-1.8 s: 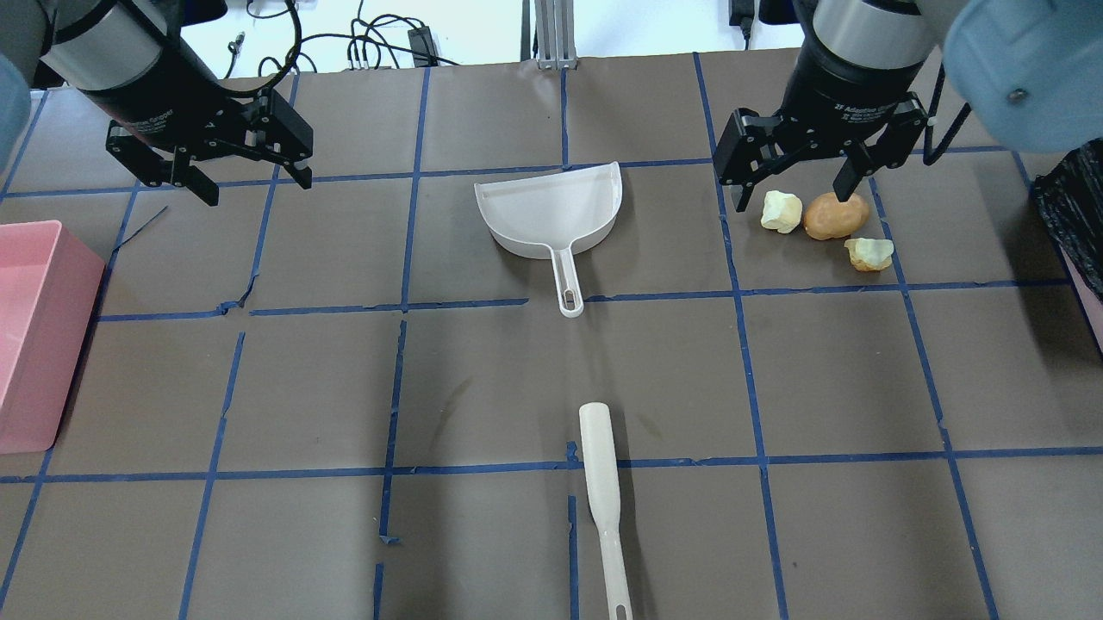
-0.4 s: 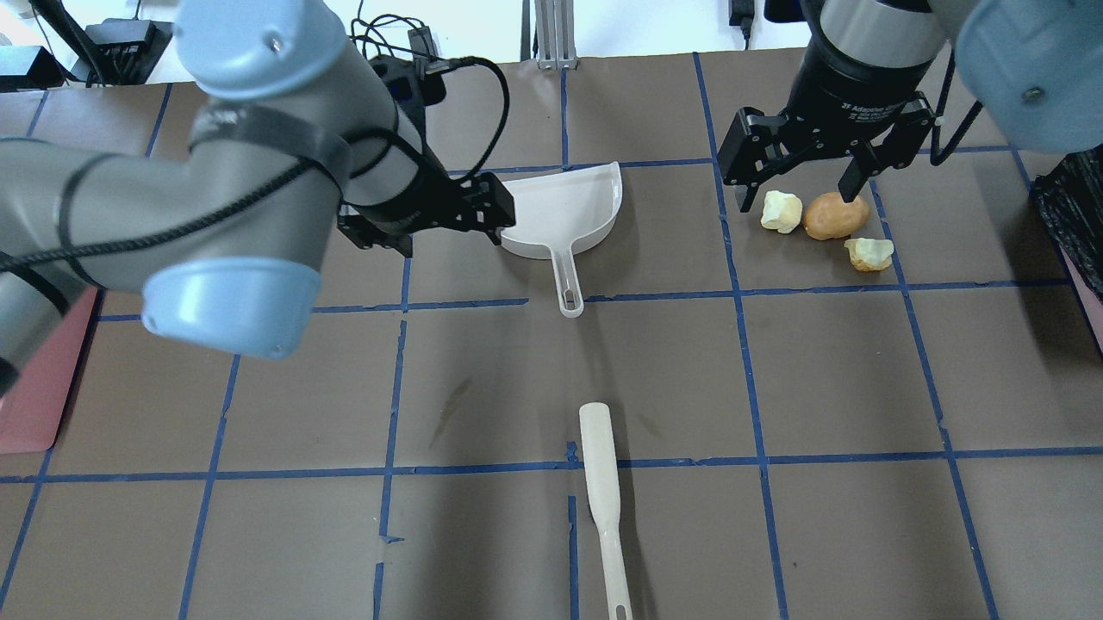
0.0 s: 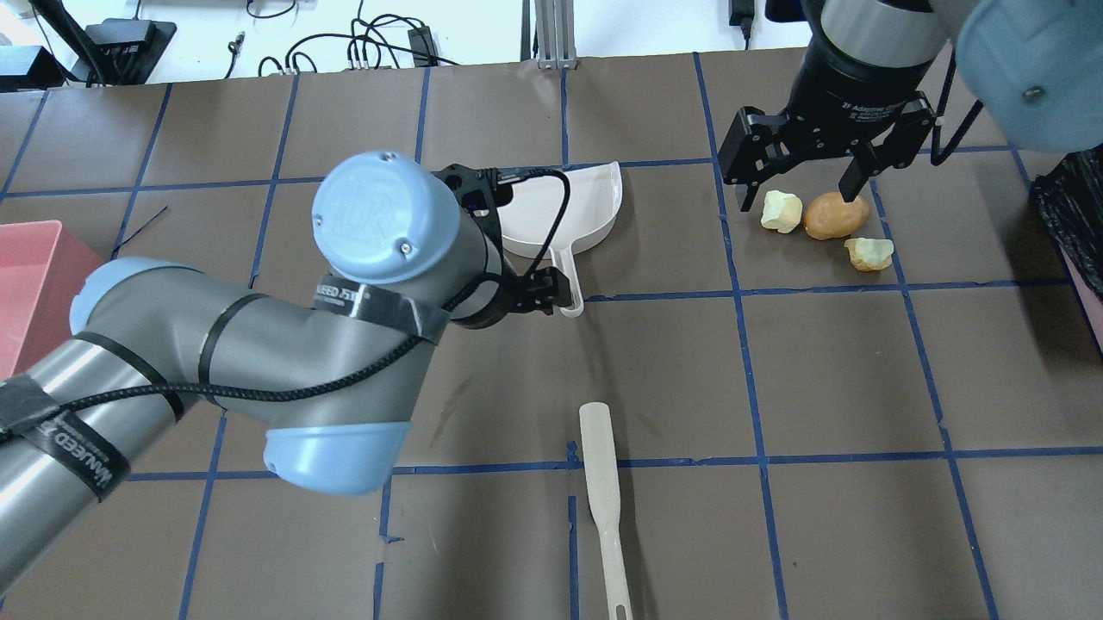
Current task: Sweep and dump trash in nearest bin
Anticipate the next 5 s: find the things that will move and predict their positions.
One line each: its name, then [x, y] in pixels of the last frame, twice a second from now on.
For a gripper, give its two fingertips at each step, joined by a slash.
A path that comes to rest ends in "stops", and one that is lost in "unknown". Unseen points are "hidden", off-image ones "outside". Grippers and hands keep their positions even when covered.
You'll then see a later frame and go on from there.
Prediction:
white hand brush with dark bristles: [605, 506] [605, 506] [605, 506] [605, 506] [605, 506] [605, 506] [605, 506] [605, 506] [605, 506] [616, 505] [627, 498]
robot's left gripper: [471, 316]/[548, 306] [521, 385]/[600, 376] [553, 448]/[630, 436] [569, 503]/[648, 493] [565, 526]/[641, 516] [577, 549]/[654, 541] [577, 567]/[654, 560] [583, 570]/[655, 563] [588, 574]/[657, 568] [613, 569]/[641, 566] [623, 563]/[645, 562]

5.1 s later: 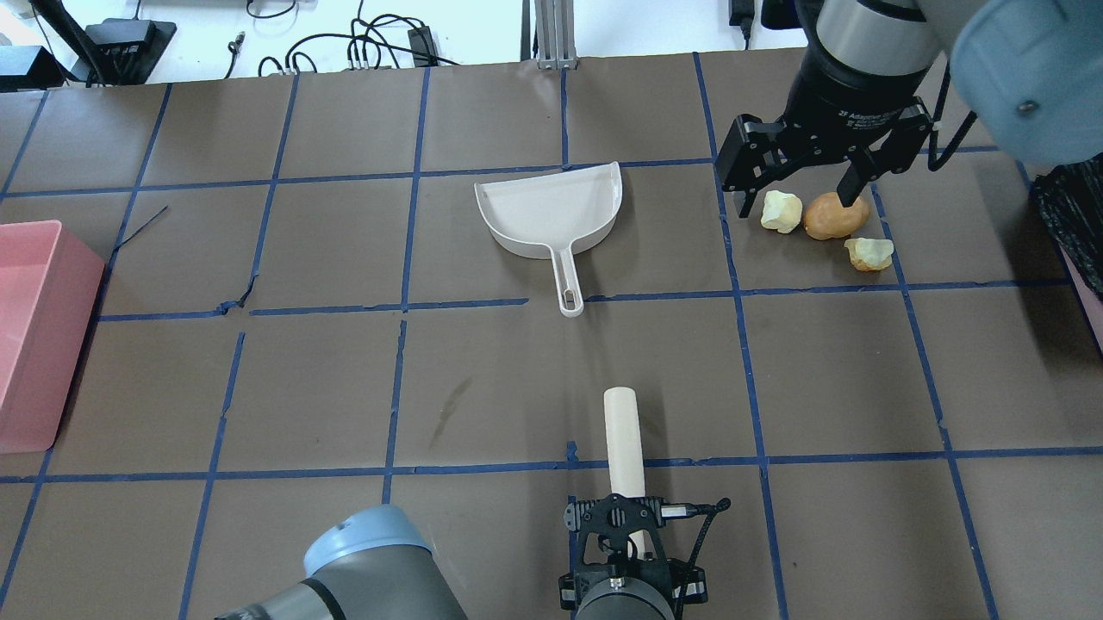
white hand brush with dark bristles: [629, 496] [614, 444] [599, 392] [482, 295] [349, 218] [304, 205] [302, 203] [308, 203] [341, 203] [385, 208] [557, 197]
white plastic dustpan: [553, 222] [553, 222] [553, 222] [553, 222] [553, 222] [553, 222] [553, 222] [552, 222] [569, 195] [699, 154] [878, 144]
robot's left gripper: [625, 563]/[648, 561] [630, 561]/[656, 560] [583, 479]/[614, 480] [459, 345]/[487, 346] [326, 265]/[350, 265] [268, 245]/[291, 245] [270, 244]/[292, 243] [275, 244]/[298, 244] [314, 246]/[336, 245] [363, 252]/[384, 251] [542, 236]/[562, 235]
robot's right gripper: [743, 210]/[838, 201] [742, 208]/[837, 200] [734, 217]/[826, 209] [686, 221]/[768, 215] [593, 224]/[664, 213] [536, 269]/[599, 262] [536, 278]/[593, 271] [556, 279]/[577, 277] [581, 246]/[603, 243] [734, 191]/[758, 186] [962, 175]/[981, 161]

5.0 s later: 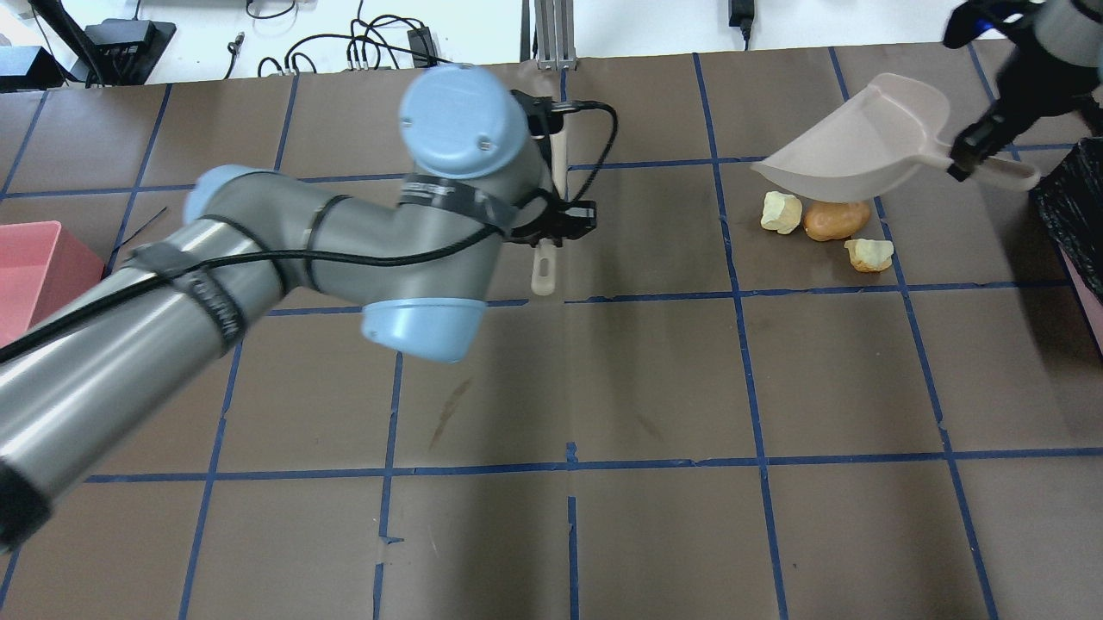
white hand brush with dark bristles: [551, 198] [670, 181] [742, 200] [787, 230] [802, 232] [841, 232] [884, 232] [924, 232] [874, 219] [821, 217] [831, 240]
white plastic dustpan: [874, 143] [963, 161] [989, 207] [975, 223] [958, 229] [939, 230] [919, 228] [911, 227] [910, 227] [907, 229] [900, 231]
round brown potato: [836, 215] [836, 215] [836, 215] [841, 215] hidden hidden hidden hidden hidden [894, 205] hidden
bread chunk with orange crust: [869, 255] [869, 255] [869, 255] [869, 255] [869, 255] hidden hidden [844, 255] [844, 255] [844, 255] hidden
robot's left gripper: [534, 238]/[554, 236] [651, 208]/[669, 208] [717, 238]/[735, 238] [749, 284]/[767, 285] [762, 286]/[781, 287] [801, 282]/[820, 283] [867, 288]/[888, 289] [936, 286]/[960, 285] [854, 273]/[877, 273] [753, 255]/[773, 255] [778, 278]/[798, 278]
robot's right gripper: [950, 175]/[970, 161] outside outside [1098, 188]/[1086, 170] [1073, 202]/[1063, 185] [1049, 205]/[1039, 188] [1031, 206]/[1022, 189] [1026, 206]/[1017, 189] [1024, 206]/[1015, 190] [1024, 206]/[1015, 190] [1015, 212]/[1007, 195]

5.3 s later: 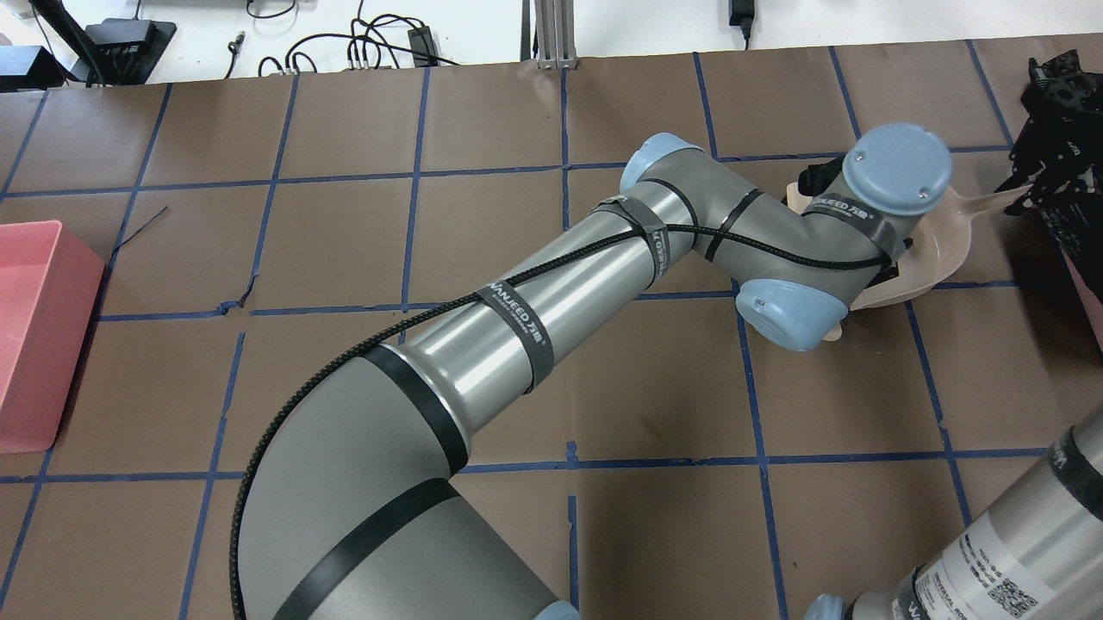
white hand brush with dark bristles: [836, 251] [877, 252] [922, 243] [715, 195] [632, 267] [552, 379] [555, 451] [566, 463] [564, 476] [562, 486] [563, 487]
white plastic dustpan: [896, 232] [893, 229] [893, 229] [939, 188] [1022, 173] [1100, 160] hidden hidden hidden hidden hidden
round brown potato: hidden [907, 210] hidden [948, 169] hidden hidden hidden hidden hidden hidden hidden
pale yellow bread chunk: hidden hidden hidden [936, 207] [1020, 204] [1098, 201] hidden hidden hidden hidden hidden
bread chunk with orange crust: hidden hidden hidden [910, 234] [994, 222] [1072, 210] hidden hidden hidden hidden hidden
robot's left gripper: [807, 291]/[827, 291] [877, 306]/[898, 305] [917, 300]/[941, 299] [782, 244]/[804, 244] [596, 313]/[618, 312] [531, 439]/[553, 437] [545, 500]/[568, 498] [560, 504]/[582, 504] [552, 523]/[573, 523] [552, 530]/[572, 530] [552, 533]/[573, 532]
robot's right gripper: [1011, 213]/[1002, 197] [1002, 210]/[993, 194] [999, 210]/[990, 193] [1018, 198]/[1011, 180] outside outside outside outside outside outside outside

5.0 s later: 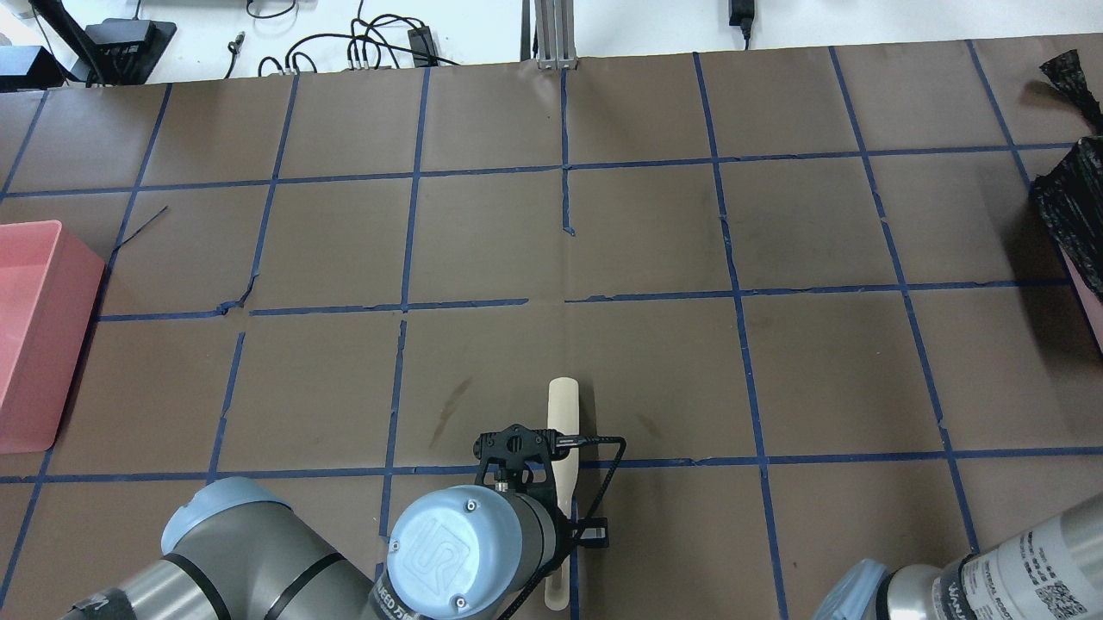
white hand brush with dark bristles: [562, 487] [577, 487] [592, 487] [607, 487] [624, 483] [640, 480] [651, 477] stops
white plastic dustpan: hidden hidden hidden [1088, 168] [1000, 162] [912, 156] [840, 150] [801, 146] [739, 145] [637, 167] [572, 195]
robot's left gripper: [552, 532]/[573, 532] [553, 531]/[573, 530] [550, 524]/[583, 522] [541, 513]/[604, 510] [548, 488]/[626, 487] [587, 491]/[662, 485] [612, 509]/[687, 494] [598, 475]/[675, 472] [457, 375]/[532, 382] [270, 262]/[357, 267] [167, 239]/[256, 242]
robot's right gripper: outside outside outside outside [1101, 193]/outside [1001, 197]/[1018, 183] [904, 188]/[926, 180] [860, 183]/[882, 177] [781, 182]/[804, 178] [663, 204]/[687, 201] [576, 243]/[598, 241]

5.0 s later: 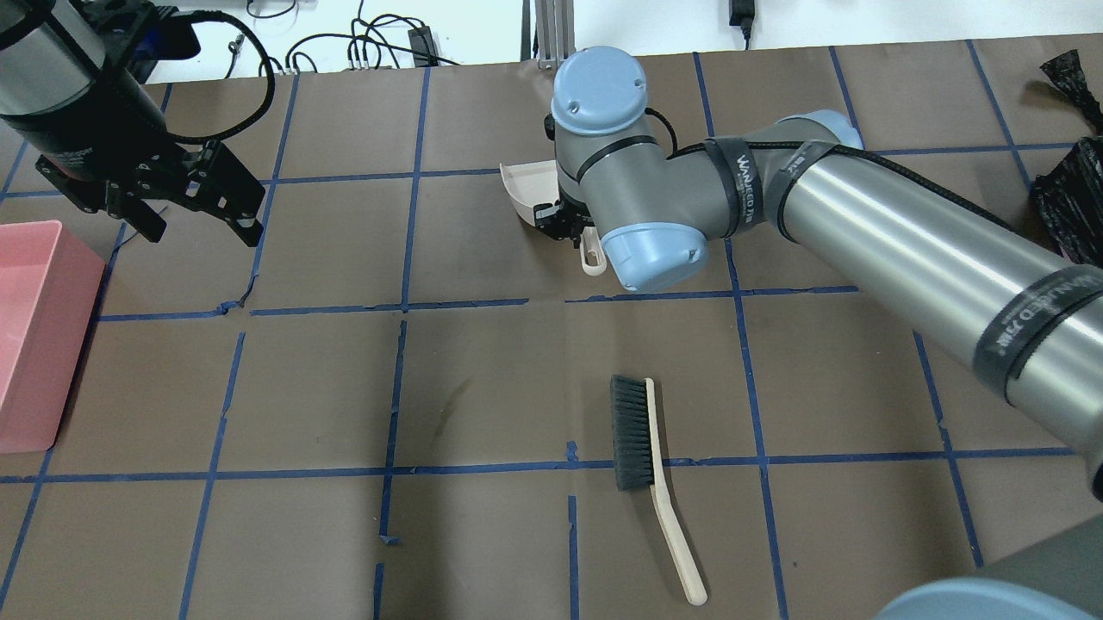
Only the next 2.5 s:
robot's left gripper: [167, 238]/[256, 241] [182, 284]/[271, 279] [188, 292]/[278, 284] [213, 295]/[304, 289] [225, 295]/[316, 290] [228, 293]/[318, 288]
robot's right gripper: [577, 242]/[600, 240] [565, 253]/[587, 251] [563, 265]/[585, 264] [558, 255]/[608, 254] [611, 189]/[689, 194] [724, 208]/[820, 208]

